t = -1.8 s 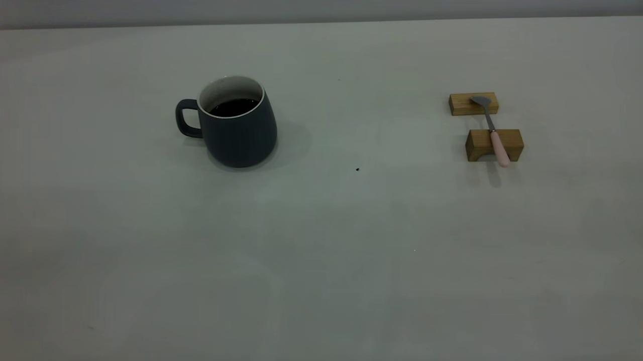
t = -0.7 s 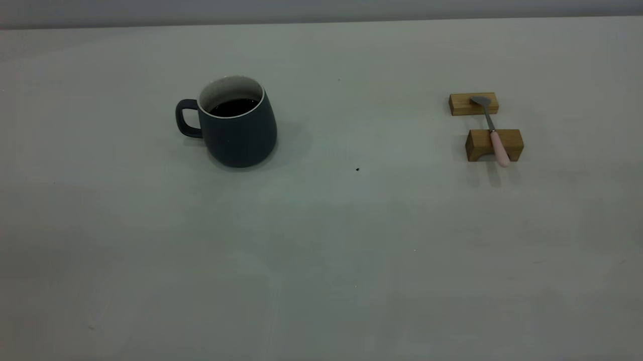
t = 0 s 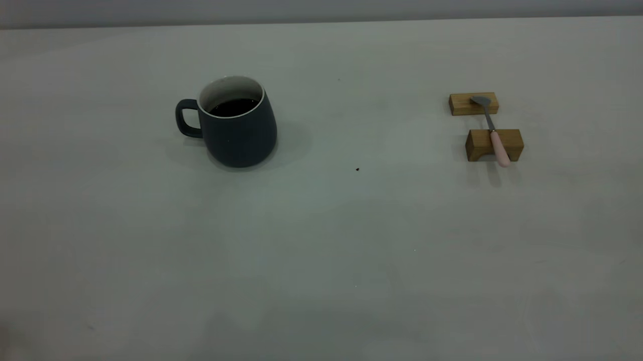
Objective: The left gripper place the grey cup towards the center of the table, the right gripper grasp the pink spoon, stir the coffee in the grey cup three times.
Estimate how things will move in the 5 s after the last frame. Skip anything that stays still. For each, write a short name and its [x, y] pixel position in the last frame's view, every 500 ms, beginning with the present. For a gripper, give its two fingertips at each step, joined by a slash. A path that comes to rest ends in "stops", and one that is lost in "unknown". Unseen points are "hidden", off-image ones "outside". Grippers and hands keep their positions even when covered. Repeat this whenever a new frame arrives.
dark grey cup of coffee: [233, 121] [233, 121] [233, 121] [233, 121] [256, 120] [313, 124] [330, 126] stops
robot's left gripper: outside outside [134, 49]/[142, 79] [186, 105]/[186, 132] [210, 133]/[206, 161] [289, 133]/[284, 166] [261, 57]/[266, 91] outside outside outside outside

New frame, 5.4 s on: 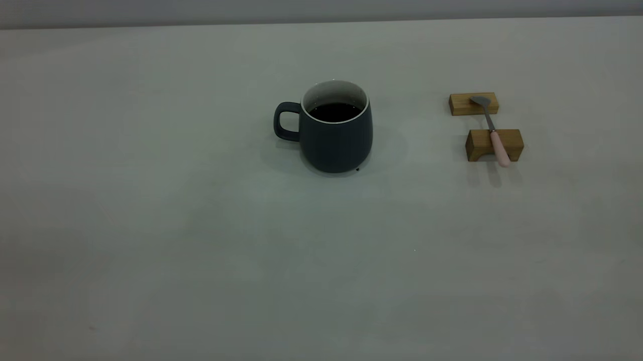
pink-handled spoon: [492, 130] [492, 130] [492, 130] [492, 130] [492, 130] [492, 130] [491, 124] [488, 96] [484, 69] [482, 53] hidden
robot's right gripper: outside outside outside outside [566, 130]/[627, 121] [516, 158]/[568, 148] [489, 165]/[537, 155] [475, 181]/[518, 170] [487, 168]/[495, 166] outside outside

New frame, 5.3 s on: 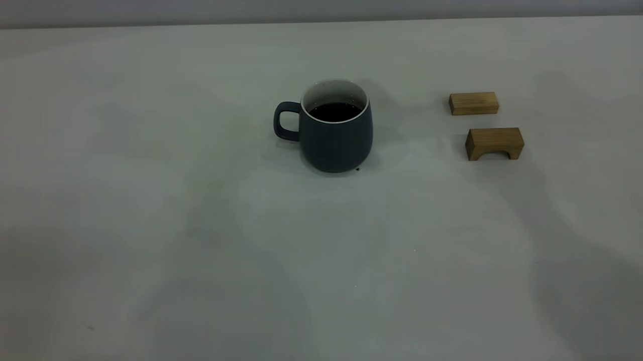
pink-handled spoon: hidden hidden [302, 25] [330, 55] [335, 61] [339, 66] [337, 70] [316, 65] [344, 79] [340, 77] [312, 102]
robot's right gripper: outside outside outside [306, 38]/[305, 41] [317, 59]/[317, 65] [317, 51]/[315, 53] [328, 65]/[327, 68] [308, 59]/[307, 61] [330, 73]/[330, 76] [329, 63]/[327, 71] outside/[342, 30]

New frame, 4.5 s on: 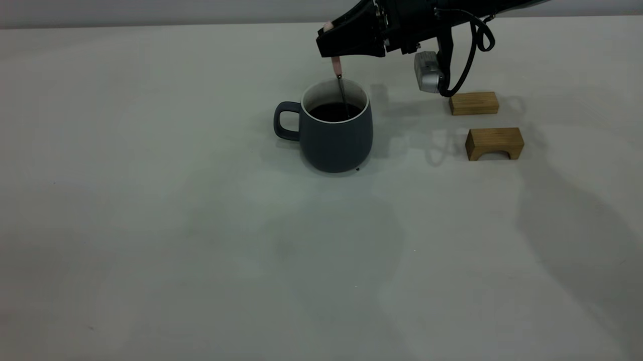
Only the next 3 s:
pink-handled spoon: [340, 77] [313, 102] [317, 96] stops
robot's right gripper: [329, 64]/[327, 72] outside/[344, 23] outside outside outside outside outside

